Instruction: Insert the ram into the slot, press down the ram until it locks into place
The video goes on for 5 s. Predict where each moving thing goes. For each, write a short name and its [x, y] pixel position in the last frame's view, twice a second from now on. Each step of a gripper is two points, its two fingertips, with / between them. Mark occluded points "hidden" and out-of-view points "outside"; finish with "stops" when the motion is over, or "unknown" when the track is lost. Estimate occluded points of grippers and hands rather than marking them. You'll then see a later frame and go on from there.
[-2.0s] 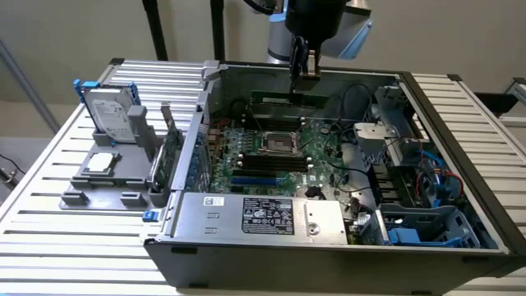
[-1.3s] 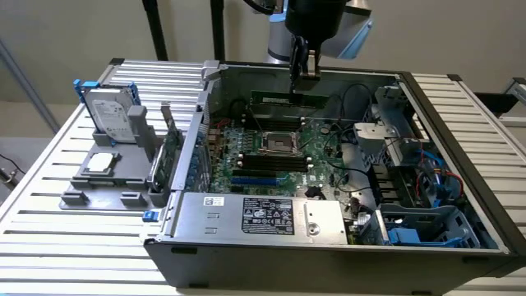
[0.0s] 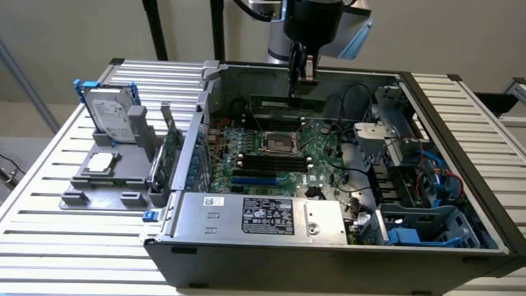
green RAM stick: [288, 104] [286, 107] [283, 111] [280, 115] [279, 119] [278, 124] [278, 128] [277, 134] [277, 139] [276, 143] [276, 148]
gripper: [295, 96]/[295, 97] [294, 100]/[294, 101] [290, 104]/[290, 105] [287, 107]/[287, 108] [285, 111]/[286, 112] [285, 115]/[285, 116] [284, 119]/[284, 120] [283, 124]/[284, 125] [283, 129]/[283, 130] [282, 133]/[282, 135] [281, 137]/[282, 138]

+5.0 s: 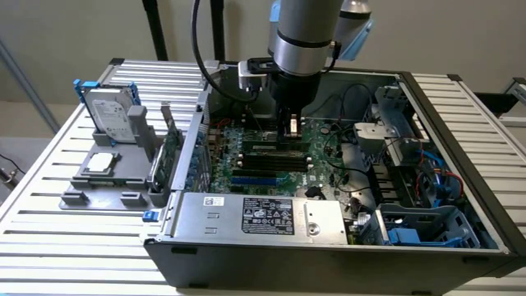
green RAM stick: [276, 148] [276, 151] [276, 154] [276, 157] stops
gripper: [281, 137]/[282, 138] [282, 140]/[282, 142] [282, 143]/[282, 145] [280, 146]/[281, 147] [280, 147]/[280, 149] stops

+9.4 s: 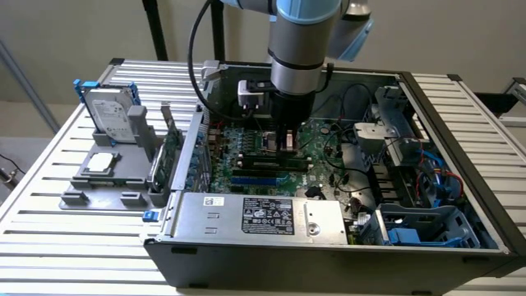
gripper: [280, 150]/[280, 153] [281, 144]/[281, 148] [279, 145]/[279, 145] [279, 145]/[279, 145] [279, 145]/[279, 145] [278, 146]/[278, 146] [278, 147]/[278, 147] [277, 149]/[277, 149] [277, 150]/[277, 150] [277, 149]/[277, 149] [279, 143]/[279, 143]

